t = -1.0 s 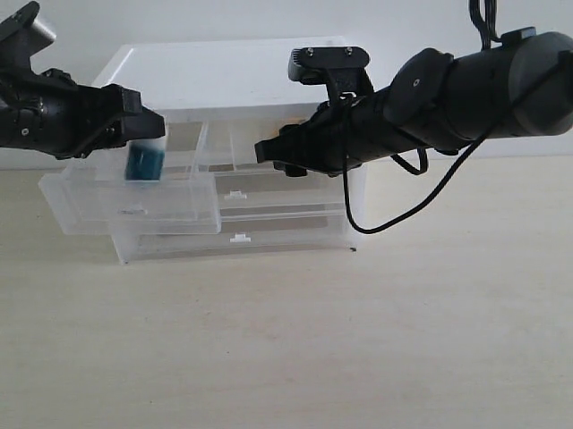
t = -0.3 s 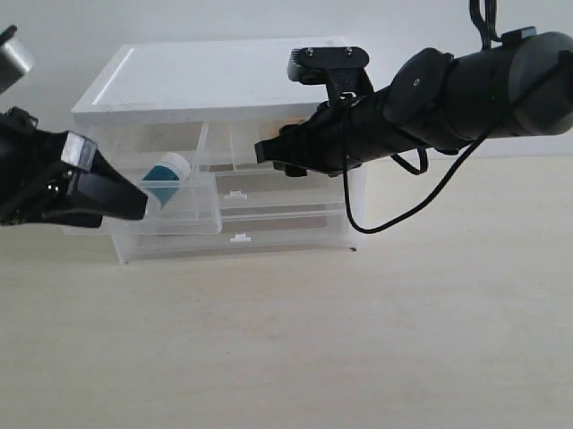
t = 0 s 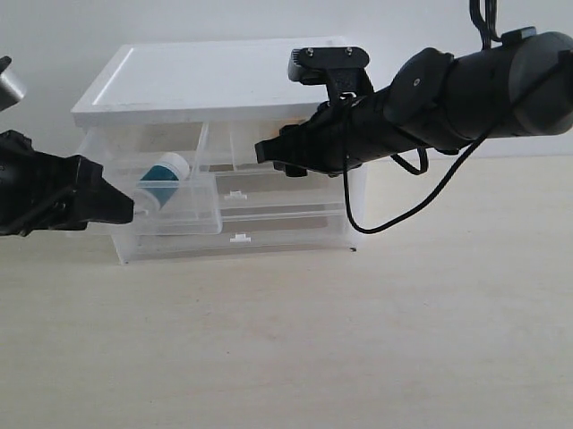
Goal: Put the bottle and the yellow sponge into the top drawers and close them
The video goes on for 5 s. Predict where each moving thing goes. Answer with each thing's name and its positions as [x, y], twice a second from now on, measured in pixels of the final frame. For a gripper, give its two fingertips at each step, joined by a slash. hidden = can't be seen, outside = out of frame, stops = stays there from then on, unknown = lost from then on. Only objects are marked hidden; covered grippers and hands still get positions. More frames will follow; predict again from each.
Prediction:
white bottle with teal label: [161, 183] [162, 171] [168, 144] [167, 140] stops
small clear plastic drawer: [140, 186] [145, 175] [161, 147] [159, 142] stops
robot's left gripper: [88, 222]/[132, 214] [118, 198]/[158, 187] [136, 152]/[173, 138] [147, 135]/[179, 124] [145, 146]/[154, 144] [86, 153]/[89, 152] [8, 250]/[10, 250] [24, 354]/[26, 356] [25, 357]/[27, 359] outside outside
robot's right gripper: [272, 162]/[308, 157] [273, 162]/[309, 157] [272, 162]/[308, 157] [272, 163]/[308, 158] [274, 174]/[296, 170] [332, 151]/[332, 151] [445, 189]/[445, 189] [475, 207]/[475, 207] stops

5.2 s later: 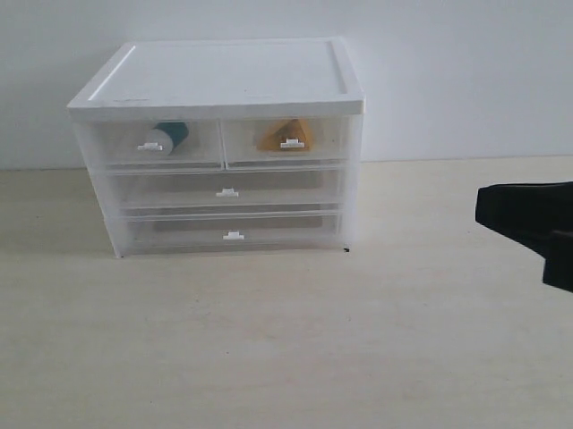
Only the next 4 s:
robot's right gripper: [477, 207]/[477, 207] [477, 206]/[478, 206] [477, 206]/[478, 206] [515, 211]/[516, 211] outside outside outside outside outside

